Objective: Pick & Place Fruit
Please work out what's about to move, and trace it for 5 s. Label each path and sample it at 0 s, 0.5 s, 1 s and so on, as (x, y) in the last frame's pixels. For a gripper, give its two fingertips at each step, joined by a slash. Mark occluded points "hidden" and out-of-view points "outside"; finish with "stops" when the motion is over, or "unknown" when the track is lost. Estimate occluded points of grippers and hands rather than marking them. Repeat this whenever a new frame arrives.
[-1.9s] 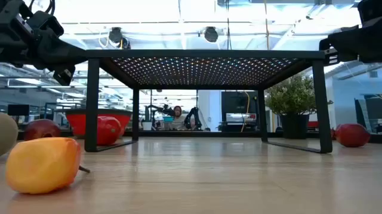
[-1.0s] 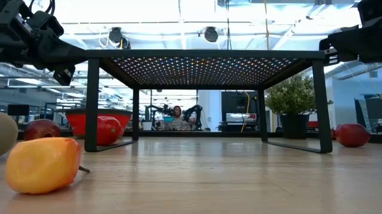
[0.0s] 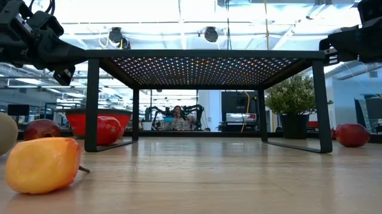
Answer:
left gripper: (94, 55)/(97, 56) (94, 55)/(97, 56) (94, 55)/(97, 56) (95, 42)/(97, 44) (97, 30)/(98, 32) (106, 20)/(108, 22) (118, 33)/(120, 34) (114, 67)/(117, 67) (104, 83)/(107, 83) (98, 95)/(101, 94) (97, 101)/(101, 100)

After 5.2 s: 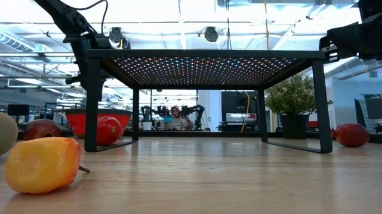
red collapsible colander: (98, 122) (98, 122) (98, 122) (98, 122) (103, 121) (110, 120) (116, 102) (119, 58) (122, 13) hidden hidden
left gripper: (97, 102)/(101, 100) (93, 106)/(104, 105) (91, 114)/(103, 112) (91, 120)/(102, 118) (95, 121)/(99, 120) (95, 118)/(99, 117) (96, 94)/(100, 93) (102, 52)/(106, 52) (108, 11)/(112, 11) outside outside

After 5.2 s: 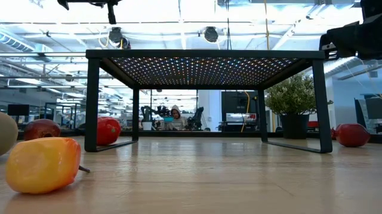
red collapsible colander: hidden hidden (166, 9) (180, 17) (175, 16) (175, 16) (165, 17) (171, 18) (166, 21) (161, 23) (165, 25)
left gripper: outside outside (153, 27)/(156, 28) (164, 39)/(167, 39) (167, 33)/(170, 33) (174, 28)/(177, 28) (168, 28)/(171, 28) (173, 34)/(175, 34) (167, 36)/(170, 36) (161, 37)/(164, 37) (164, 37)/(167, 37)

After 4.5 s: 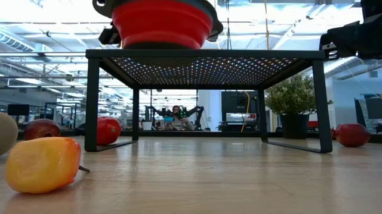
red collapsible colander: (161, 23) (165, 25) (167, 27) (167, 28) stops
left gripper: (161, 37)/(164, 37) (164, 37)/(167, 37) (165, 37)/(168, 37) (165, 37)/(168, 37) (161, 36)/(169, 38) (157, 35)/(170, 38) (144, 29)/(160, 32) (125, 19)/(140, 23) (116, 10)/(128, 15) (119, 6)/(128, 10) (112, 19)/(116, 21)

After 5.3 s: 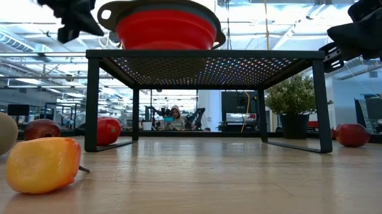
left gripper: (101, 34)/(104, 34) (88, 64)/(91, 65) (77, 91)/(80, 90) (89, 98)/(92, 97) (90, 104)/(95, 102) (89, 106)/(99, 103) (87, 107)/(102, 102) (84, 105)/(105, 99) (85, 114)/(109, 107) (87, 121)/(112, 113) (88, 127)/(113, 118)

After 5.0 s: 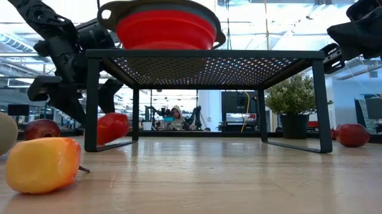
red-orange mango: (108, 128) (106, 131) (102, 131) (104, 128) (105, 119) (93, 111) (105, 86) (118, 53) hidden hidden hidden
left gripper: (88, 127)/(113, 118) (88, 130)/(115, 121) (82, 139)/(106, 130) (87, 136)/(107, 126) (88, 124)/(106, 115) (82, 117)/(93, 107) (99, 93)/(107, 81) (114, 59)/(122, 47) outside outside outside
right gripper: (327, 28)/(326, 30) (327, 21)/(326, 24) (327, 21)/(326, 24) (327, 21)/(326, 23) (327, 17)/(326, 19) stops

